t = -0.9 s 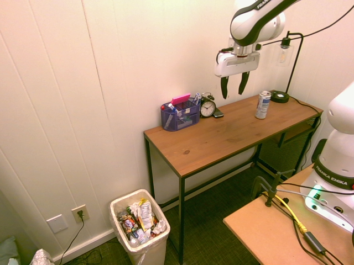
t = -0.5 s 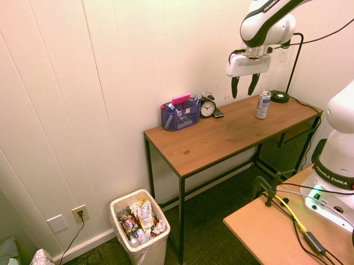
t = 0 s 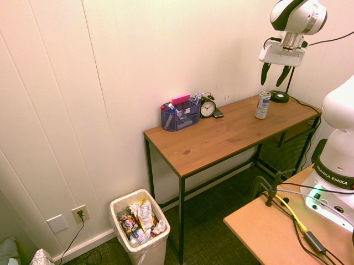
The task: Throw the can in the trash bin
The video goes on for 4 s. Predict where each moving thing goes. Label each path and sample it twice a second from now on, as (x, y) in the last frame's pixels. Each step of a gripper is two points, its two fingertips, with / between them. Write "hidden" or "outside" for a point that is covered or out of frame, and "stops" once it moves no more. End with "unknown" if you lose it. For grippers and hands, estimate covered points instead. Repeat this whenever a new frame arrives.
silver and blue drink can: (263, 105) (263, 105) (263, 105) (262, 105) (260, 103) (243, 92) (197, 95) (167, 123) (137, 151)
robot gripper: (262, 85)/(277, 87) (263, 92)/(278, 94) (257, 100)/(273, 100) (257, 100)/(271, 100) (258, 97)/(270, 97) (240, 87)/(252, 87) (192, 92)/(206, 88) (161, 121)/(175, 115) (131, 149)/(143, 142)

